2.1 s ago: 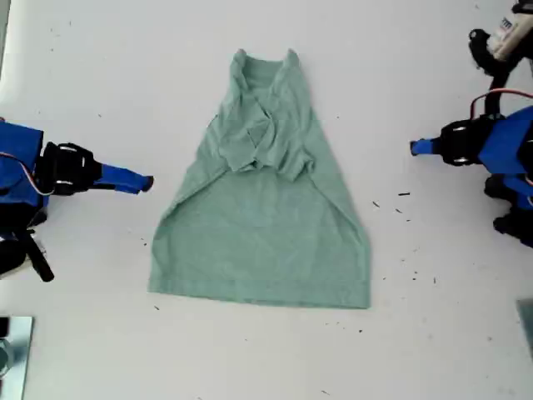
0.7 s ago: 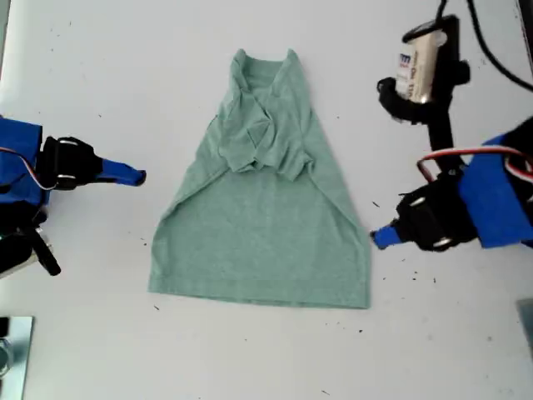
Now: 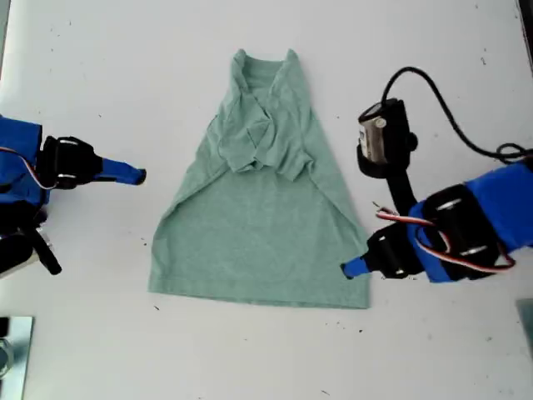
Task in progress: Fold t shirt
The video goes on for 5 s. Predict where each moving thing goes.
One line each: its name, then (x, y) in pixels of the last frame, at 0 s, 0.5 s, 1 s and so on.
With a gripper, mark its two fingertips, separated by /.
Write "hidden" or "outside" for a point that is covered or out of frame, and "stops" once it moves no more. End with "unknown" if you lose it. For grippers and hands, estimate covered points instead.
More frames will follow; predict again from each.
green t-shirt: (262, 207) (261, 208) (282, 211) (294, 213) (287, 214) (284, 215) (285, 214) (285, 214) (285, 214) (285, 214) (280, 216)
robot's left gripper: (143, 182)/(143, 182) (143, 182)/(143, 182) (143, 180)/(144, 180) (144, 180)/(144, 180) (144, 180)/(144, 180) (144, 180)/(144, 180) (143, 182)/(143, 182) (135, 188)/(135, 188) (163, 238)/(164, 238) (187, 251)/(211, 255) (201, 283)/(224, 288)
robot's right gripper: (393, 249)/(356, 262) (386, 256)/(357, 266) (377, 263)/(377, 264) (417, 248)/(417, 248) (335, 268)/(334, 269) (320, 276)/(299, 292) (388, 205)/(379, 210) (416, 192)/(414, 193) (412, 189)/(410, 190) stops

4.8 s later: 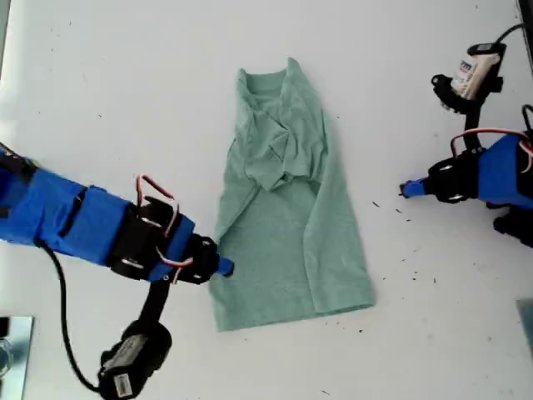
green t-shirt: (285, 214) (273, 219) (269, 215) (275, 214) (282, 214) (283, 214) (283, 214) (283, 214) (283, 215) (282, 218) (281, 221)
robot's left gripper: (198, 265)/(223, 271) (198, 289)/(200, 289) (209, 276)/(209, 276) (288, 284)/(293, 286) (265, 285)/(281, 295) (160, 226)/(167, 226) (149, 220)/(149, 220) (221, 294)/(244, 303) (244, 305)/(266, 315) (260, 303)/(270, 308) (258, 312)/(258, 312)
robot's right gripper: (411, 188)/(409, 188) (409, 187)/(407, 188) (410, 188)/(408, 189) (410, 188)/(408, 189) (410, 188)/(408, 189) (411, 188)/(409, 189) (409, 194)/(405, 196) (370, 261)/(334, 280) (356, 286)/(321, 304) (336, 300)/(320, 308) (326, 312)/(324, 313)

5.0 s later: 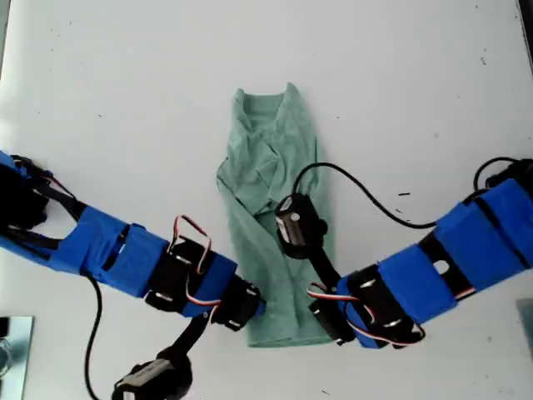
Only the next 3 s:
green t-shirt: (281, 221) (279, 258) (273, 240) (270, 184) (269, 177) (269, 169) (268, 164)
robot's left gripper: (258, 312)/(258, 312) (237, 354)/(237, 354) (241, 329)/(242, 330) (263, 186)/(267, 187) (186, 84)/(209, 72) (145, 138)/(149, 133) (143, 196)/(148, 195)
robot's right gripper: (326, 312)/(324, 313) (353, 336)/(351, 338) (319, 274)/(317, 276) (290, 152)/(283, 157) (364, 57)/(337, 61) (403, 118)/(389, 119) (415, 156)/(409, 157)

